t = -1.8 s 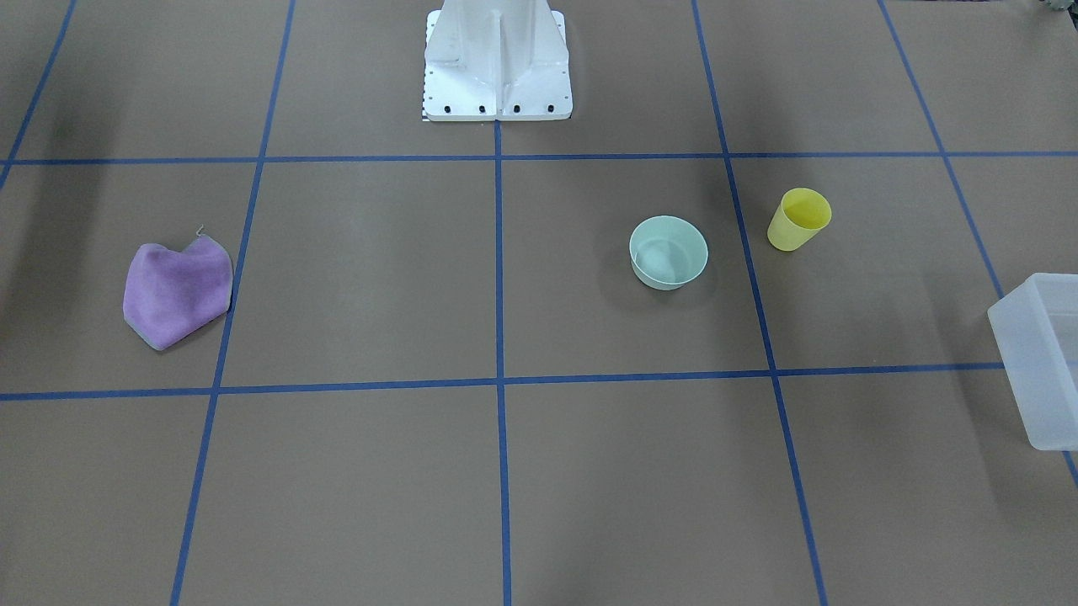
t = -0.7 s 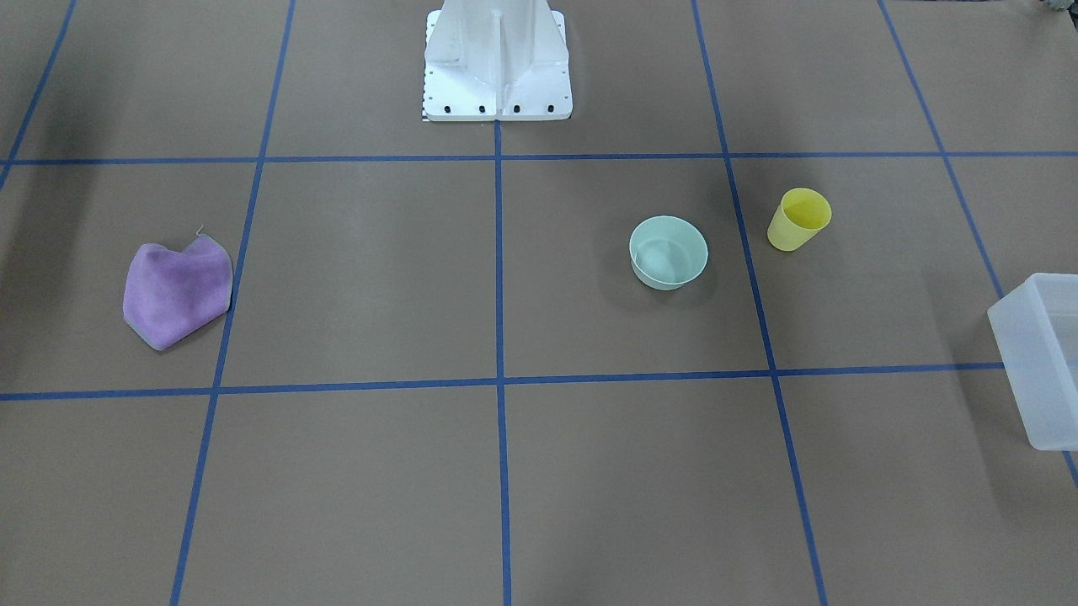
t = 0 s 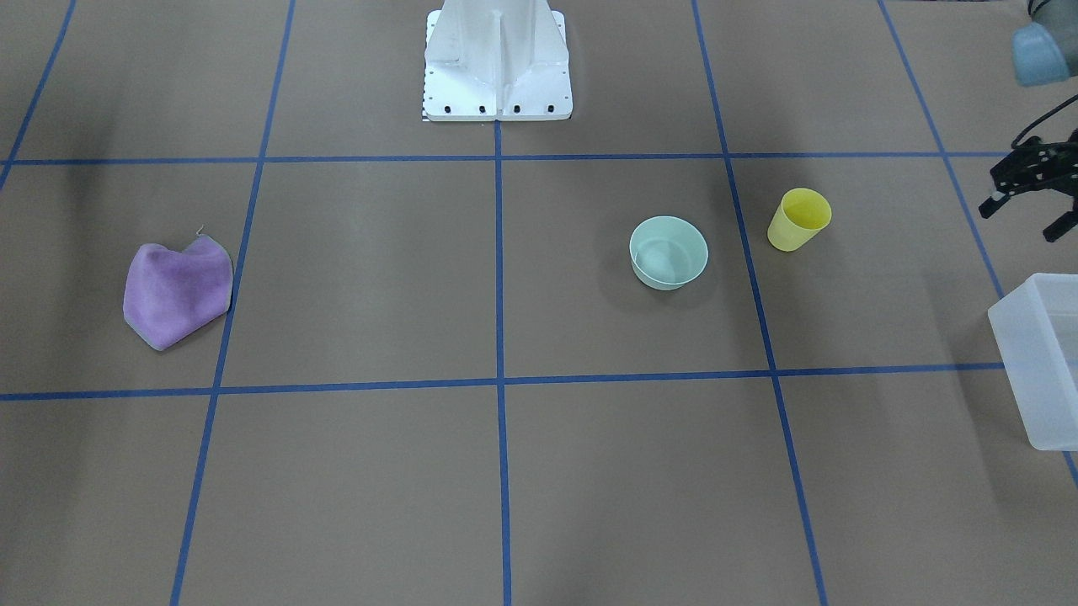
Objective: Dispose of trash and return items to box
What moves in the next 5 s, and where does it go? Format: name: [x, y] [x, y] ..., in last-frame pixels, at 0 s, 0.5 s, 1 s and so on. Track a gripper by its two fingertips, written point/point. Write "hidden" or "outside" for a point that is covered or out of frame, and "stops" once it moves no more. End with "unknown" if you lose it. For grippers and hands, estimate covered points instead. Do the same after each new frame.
robot's left gripper: [1045, 239]/[984, 217] [923, 229]/[871, 214] [859, 229]/[812, 218] [824, 228]/[803, 223] [845, 216]/[843, 216] outside outside outside outside outside [1023, 196]/[948, 184]
robot's right gripper: outside outside [12, 231]/outside [39, 231]/outside [66, 228]/outside [97, 233]/[21, 238] [126, 256]/[53, 261] [133, 259]/[60, 264] [137, 260]/[65, 265] [148, 262]/[77, 265] [154, 262]/[84, 264]

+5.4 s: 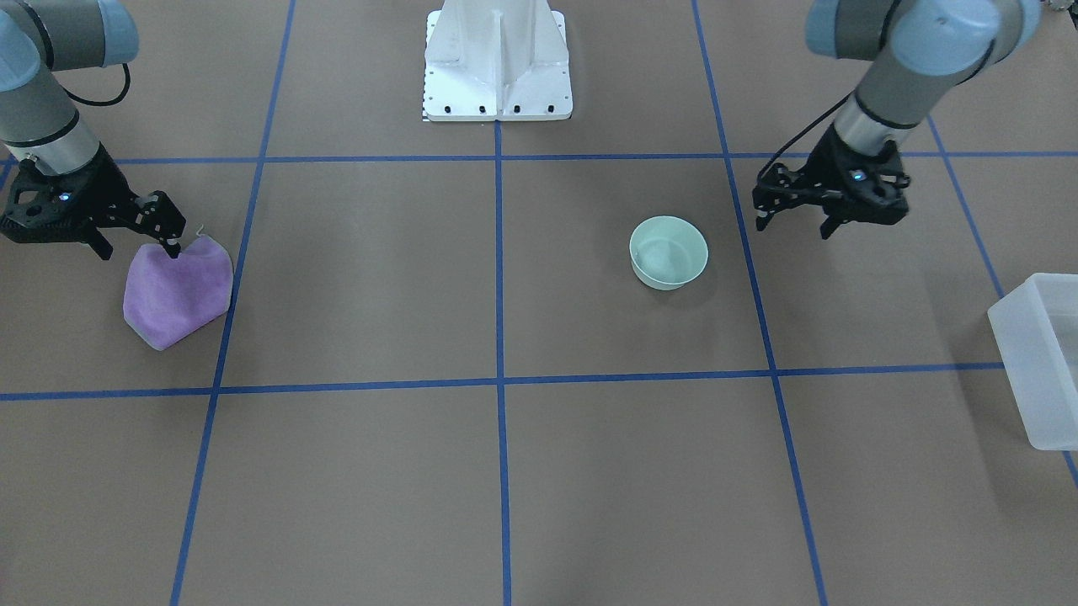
mint green bowl: [669, 253] [671, 255] [674, 257] [675, 258] hidden hidden [1076, 367] hidden hidden hidden hidden
purple cloth: [177, 291] [177, 291] [177, 291] [177, 291] [177, 291] [177, 291] [177, 291] [178, 291] [180, 291] [182, 292] [119, 297]
robot's left gripper: [824, 238]/[763, 230] [717, 269]/[664, 264] [686, 271]/[670, 270] [821, 281]/[820, 281] outside outside outside outside outside outside outside
robot's right gripper: [154, 263]/[87, 265] [152, 267]/[88, 268] [146, 273]/[95, 274] [153, 274]/[101, 275] [164, 273]/[114, 274] [166, 272]/[116, 273] [166, 272]/[117, 273] [163, 273]/[122, 274] [149, 274]/[146, 274] [148, 272]/[145, 272] [92, 277]/[89, 277]

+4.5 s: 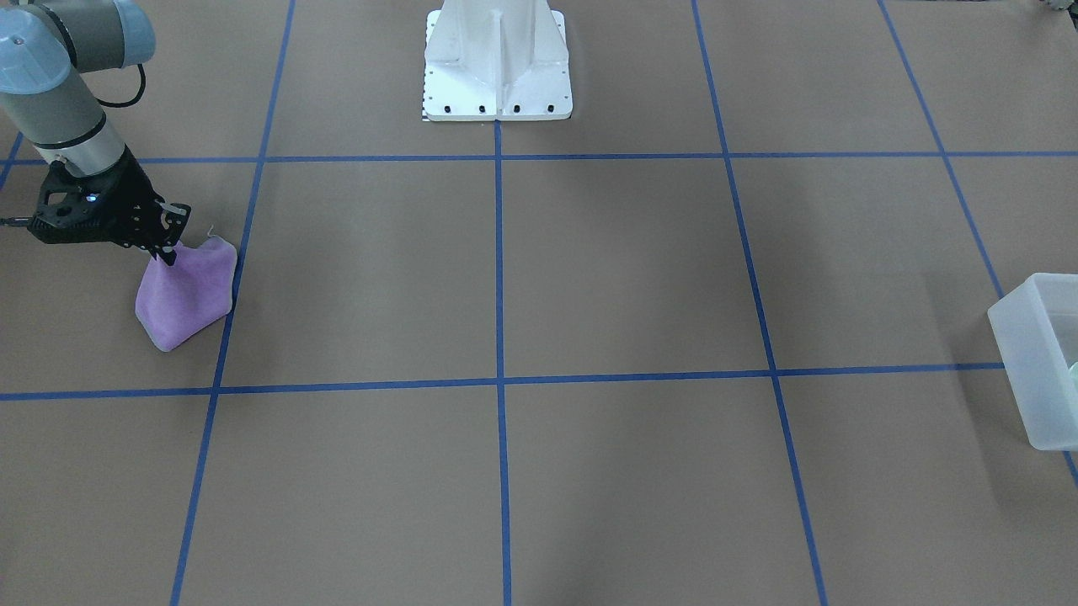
purple cloth: [185, 291] [123, 296] [81, 300] hidden hidden hidden hidden hidden hidden hidden hidden
robot's right gripper: [149, 272]/[146, 272] [97, 277]/[94, 277] outside outside outside outside outside outside outside outside outside

